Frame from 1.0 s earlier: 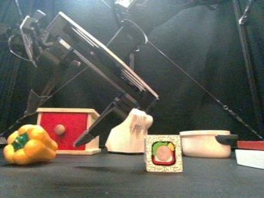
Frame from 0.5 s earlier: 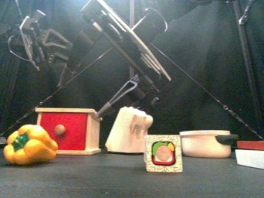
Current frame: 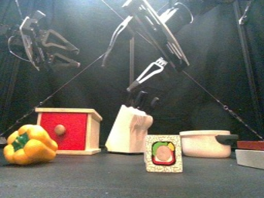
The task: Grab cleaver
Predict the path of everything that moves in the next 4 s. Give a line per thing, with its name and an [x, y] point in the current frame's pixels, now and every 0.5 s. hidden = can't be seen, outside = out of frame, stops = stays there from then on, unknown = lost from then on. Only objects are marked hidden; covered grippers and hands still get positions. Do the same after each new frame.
robot's right gripper: [124, 67] [150, 67] [163, 58] [150, 50] [150, 57] [143, 60] [138, 71] [136, 76] [135, 83]

